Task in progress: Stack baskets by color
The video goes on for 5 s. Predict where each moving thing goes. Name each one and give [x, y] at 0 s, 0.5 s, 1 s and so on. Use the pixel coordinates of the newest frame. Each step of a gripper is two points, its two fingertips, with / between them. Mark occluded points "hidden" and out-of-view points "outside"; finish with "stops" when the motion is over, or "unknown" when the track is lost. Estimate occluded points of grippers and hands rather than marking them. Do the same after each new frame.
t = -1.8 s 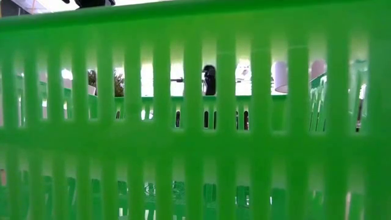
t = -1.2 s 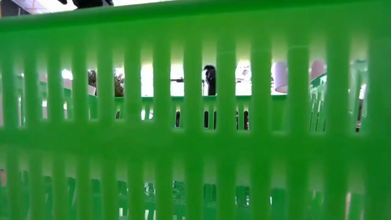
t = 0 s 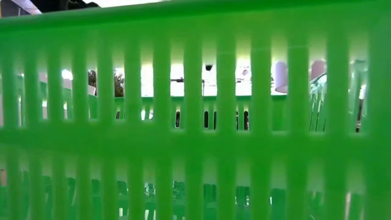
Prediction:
green slotted basket: [192, 119] [192, 119] [192, 119] [192, 119] [192, 119] [193, 120] [195, 122] [191, 112] [139, 43] [142, 25] [166, 48]
left gripper: [58, 52]/[76, 52] [50, 46]/[68, 46] [40, 34]/[57, 33] [29, 16]/[43, 15] [19, 3]/[28, 1] outside outside outside outside [0, 7]/[6, 6] outside
right gripper: [208, 70]/[211, 68] [212, 49]/[221, 49] [223, 43]/[237, 42] [239, 48]/[258, 46] [256, 69]/[273, 65] [262, 100]/[276, 96] [268, 133]/[286, 130] [274, 120]/[283, 118] [224, 63]/[239, 57] [198, 40]/[208, 37] [197, 53]/[202, 53]

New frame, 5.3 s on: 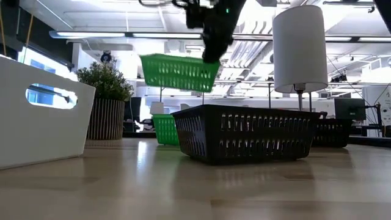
green slotted basket: [180, 73] [189, 94] [192, 104] [192, 109] [194, 110] [195, 111] [196, 116] [197, 123] [197, 126] stops
green slotted basket: [187, 130] [187, 130] [188, 130] [189, 130] [192, 130] [194, 130] stops
left gripper: outside [11, 6]/[26, 11] [20, 8]/[43, 20] [21, 9]/[45, 20] [21, 9]/[45, 20] [21, 9]/[45, 20] [21, 9]/[45, 20] [21, 9]/[45, 20] [19, 8]/[43, 20] [14, 11]/[42, 22] [23, 33]/[49, 42]
right gripper: [205, 73]/[209, 73] [217, 93]/[221, 93] [221, 103]/[225, 103] [221, 106]/[224, 106] [220, 106]/[224, 106] [219, 106]/[223, 105] [221, 110]/[226, 109] [222, 111]/[227, 109] [221, 95]/[224, 94] [215, 62]/[218, 62] [218, 33]/[221, 33]

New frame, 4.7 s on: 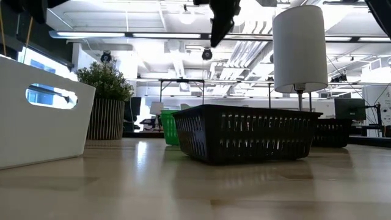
white bin with handles: [37, 113] [37, 113] [37, 113] [37, 113] [37, 113] [37, 113] [41, 113] [51, 112] [60, 107] [69, 102] [83, 96]
left gripper: [12, 12]/[43, 24] [31, 46]/[53, 54] [27, 79]/[52, 84] [30, 96]/[54, 98] [32, 112]/[57, 113] [40, 123]/[56, 122] [60, 117]/[64, 117] [79, 105]/[83, 105] [86, 92]/[90, 91] [93, 79]/[98, 78] [102, 72]/[106, 70]
right gripper: [212, 47]/[215, 47] [222, 23]/[225, 23] [226, 18]/[229, 17] [226, 18]/[229, 17] [226, 18]/[229, 17] [226, 18]/[229, 17] [224, 11]/[227, 11] [221, 4]/[225, 3] outside outside outside

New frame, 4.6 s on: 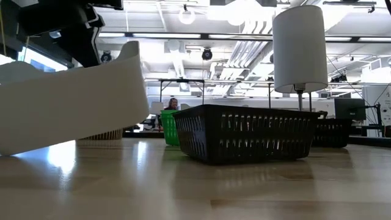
white bin with handles: [71, 101] [86, 95] [101, 88] [112, 81] [107, 73] [101, 66] [124, 68] [148, 69] [162, 47] [174, 39] [190, 45]
black slotted basket: [245, 134] [245, 134] [245, 134] [245, 134] [245, 134] [245, 134] [251, 134] [257, 134] stops
left gripper: [95, 76]/[99, 75] [104, 71]/[108, 69] [113, 65]/[116, 63] [118, 59]/[122, 57] [111, 49]/[115, 47] [104, 40]/[109, 38] [103, 28]/[108, 26] [102, 16]/[107, 13] [88, 23]/[95, 18] [83, 33]/[88, 26] [84, 35]/[87, 28]
right gripper: outside outside outside [157, 17]/[181, 27] [166, 28]/[185, 35] [174, 40]/[189, 43] [183, 34]/[192, 36] [191, 29]/[196, 29] [199, 14]/[202, 13] [205, 9]/[208, 8] [209, 16]/[212, 16]

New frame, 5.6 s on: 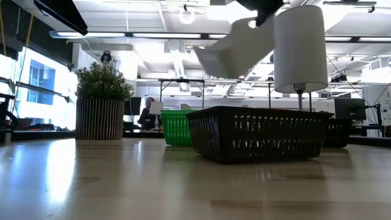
white bin with handles: [236, 48] [233, 58] [219, 68] [213, 85] [216, 96] [216, 107] [216, 111] [216, 112] stops
left gripper: [84, 35]/[87, 28] [90, 35]/[94, 29] [98, 35]/[102, 31] [98, 35]/[102, 31] [97, 36]/[101, 32] [97, 36]/[101, 32] [96, 37]/[101, 32] [94, 38]/[99, 33] [92, 40]/[97, 33] [95, 31]/[116, 26] [100, 20]/[139, 17]
right gripper: [255, 26]/[258, 26] [257, 44]/[260, 44] [250, 65]/[253, 65] [245, 82]/[248, 82] [247, 91]/[250, 92] [244, 97]/[249, 98] [238, 89]/[244, 92] [231, 76]/[236, 81] [225, 63]/[229, 70] [227, 62]/[231, 69] [231, 64]/[235, 70]

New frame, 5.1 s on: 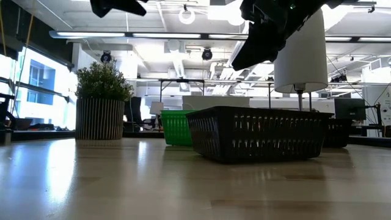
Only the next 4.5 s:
black slotted basket: [258, 134] [258, 134] [258, 134] [258, 134] [262, 129] [279, 107] [292, 80] [304, 57] [310, 55] [308, 62]
left gripper: [101, 18]/[144, 15] [108, 24]/[149, 27] [114, 28]/[153, 36] [115, 30]/[153, 38] [116, 29]/[153, 38] [116, 29]/[153, 38] [118, 28]/[154, 39] stops
right gripper: [232, 64]/[236, 70] [234, 83]/[243, 84] [239, 103]/[253, 101] [254, 125]/[266, 125] [264, 121]/[268, 121] [274, 100]/[278, 100] [294, 74]/[298, 74] [314, 54]/[318, 55] [323, 54]/[327, 55] [322, 58]/[326, 59]

